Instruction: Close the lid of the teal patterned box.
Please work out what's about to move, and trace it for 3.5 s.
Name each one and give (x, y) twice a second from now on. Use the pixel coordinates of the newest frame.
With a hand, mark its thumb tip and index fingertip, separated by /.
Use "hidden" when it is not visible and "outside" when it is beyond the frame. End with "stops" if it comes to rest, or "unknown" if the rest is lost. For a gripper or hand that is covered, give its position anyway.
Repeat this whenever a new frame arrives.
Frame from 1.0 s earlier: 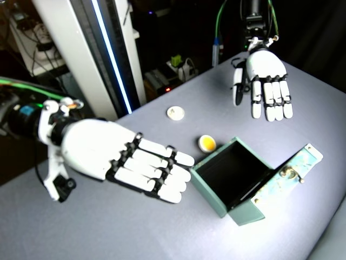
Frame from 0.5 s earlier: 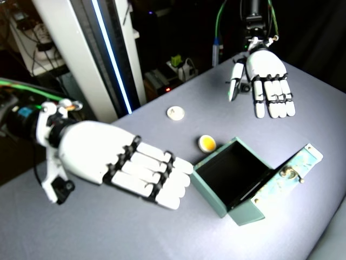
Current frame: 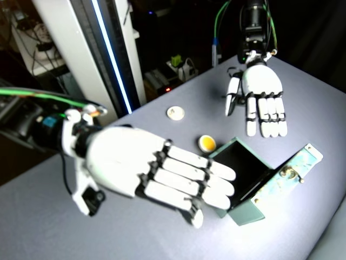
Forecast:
teal patterned box: (253, 181) (253, 181) (253, 181) (252, 181) (250, 179) (246, 177) (242, 174) (239, 172)
left robot hand: (172, 154)/(234, 176) (222, 168)/(294, 195) (238, 172)/(307, 205) (244, 178)/(292, 212) (243, 176)/(278, 210) (232, 165)/(264, 194) (221, 154)/(250, 178) (212, 155)/(234, 179)
right robot hand: (227, 115)/(251, 135) (222, 125)/(247, 150) (228, 131)/(252, 156) (226, 131)/(250, 156) (225, 128)/(249, 153) (223, 123)/(248, 146) (222, 118)/(248, 139) (221, 116)/(247, 135)

